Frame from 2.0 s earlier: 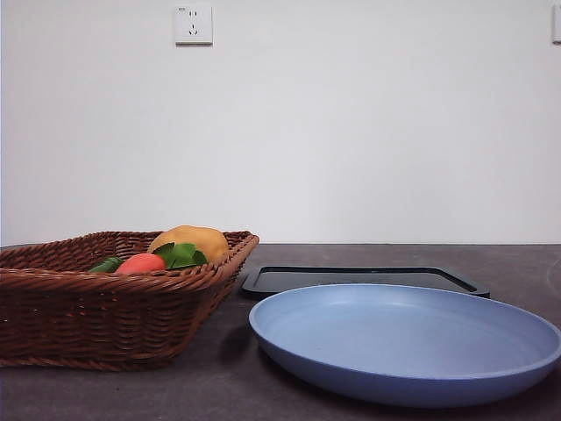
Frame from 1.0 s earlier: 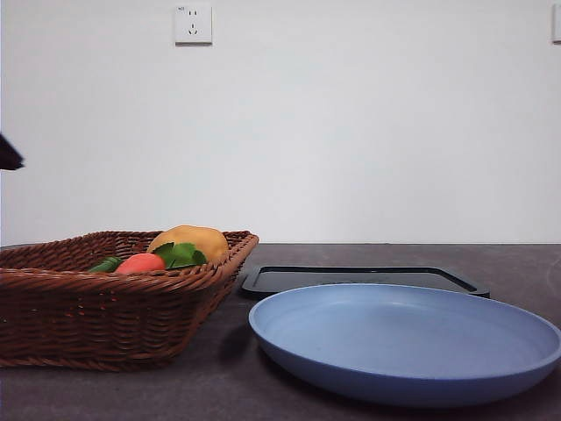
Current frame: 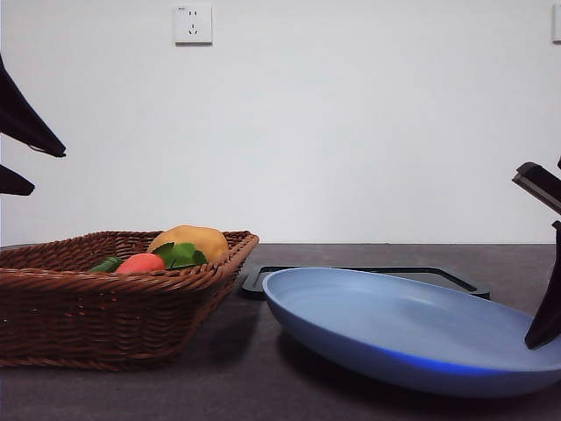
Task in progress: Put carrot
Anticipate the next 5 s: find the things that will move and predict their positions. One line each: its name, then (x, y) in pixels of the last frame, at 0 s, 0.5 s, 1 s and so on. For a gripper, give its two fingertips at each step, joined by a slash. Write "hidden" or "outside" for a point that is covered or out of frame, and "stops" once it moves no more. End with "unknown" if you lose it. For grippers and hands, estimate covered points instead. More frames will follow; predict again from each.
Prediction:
toy carrot with green leaves: (153, 267) (153, 267) (154, 266) (181, 217) (298, 85) (410, 216) (419, 278) (390, 255) stops
blue plate: (419, 332) (429, 272) (430, 269) (431, 270) (428, 276) (413, 296) (408, 303) (378, 274) (373, 267) stops
left gripper: (64, 153)/(33, 189) (128, 182)/(86, 205) (146, 281)/(111, 283) (168, 236)/(151, 239) (317, 93)/(290, 112) (414, 198)/(373, 212) (415, 232)/(371, 251) outside outside outside (139, 43)/(135, 45)
right gripper: (529, 345)/(542, 360) (541, 284)/(552, 300) (541, 282)/(552, 298) (542, 283)/(553, 298) (541, 288)/(553, 303) (534, 303)/(546, 319) (522, 303)/(533, 315) (461, 265)/(470, 270) (439, 259)/(461, 267) (460, 169)/(473, 173) (457, 66)/(462, 67)

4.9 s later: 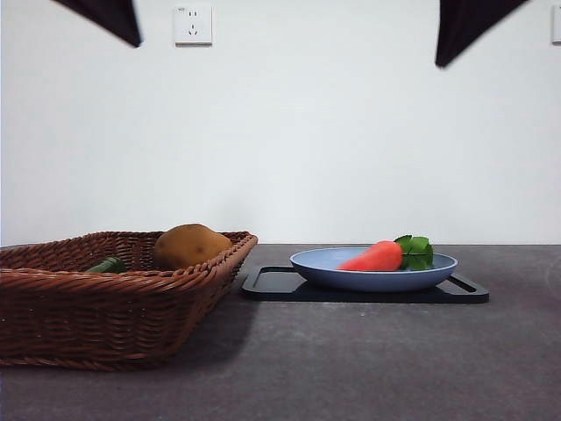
right gripper: (438, 65)/(444, 66) (505, 68)/(509, 71) (515, 107)/(520, 111) (506, 130)/(511, 134) (506, 130)/(511, 134) (506, 130)/(511, 134) (506, 130)/(511, 134) outside outside outside outside

